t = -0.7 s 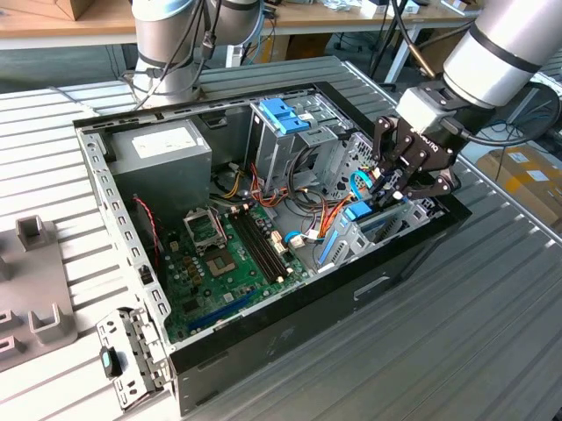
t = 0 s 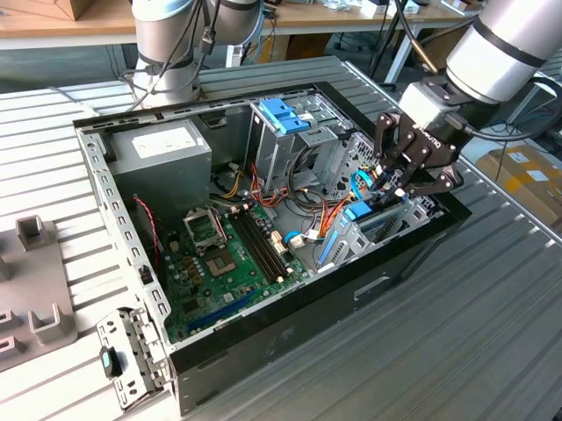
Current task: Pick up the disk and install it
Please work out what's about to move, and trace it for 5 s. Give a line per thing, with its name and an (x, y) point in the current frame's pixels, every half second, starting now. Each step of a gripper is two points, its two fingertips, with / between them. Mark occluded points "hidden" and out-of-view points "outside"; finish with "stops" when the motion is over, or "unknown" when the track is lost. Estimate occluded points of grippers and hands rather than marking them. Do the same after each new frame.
gripper: (378, 187)/(387, 198) (381, 183)/(390, 194) (383, 179)/(392, 189) (384, 179)/(390, 186) (385, 186)/(385, 186) (384, 188)/(385, 189) (383, 191)/(384, 192) (382, 194)/(383, 194) (383, 194)/(383, 194) (389, 185)/(389, 186) (394, 180)/(394, 180)

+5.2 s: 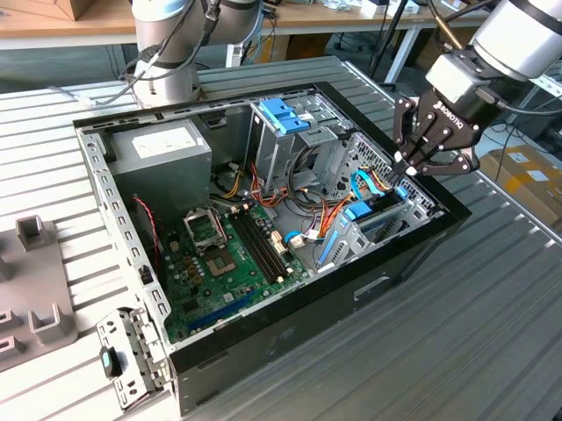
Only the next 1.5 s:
gripper: (396, 178)/(397, 178) (403, 174)/(403, 174) (411, 169)/(412, 169) (416, 166)/(416, 167)

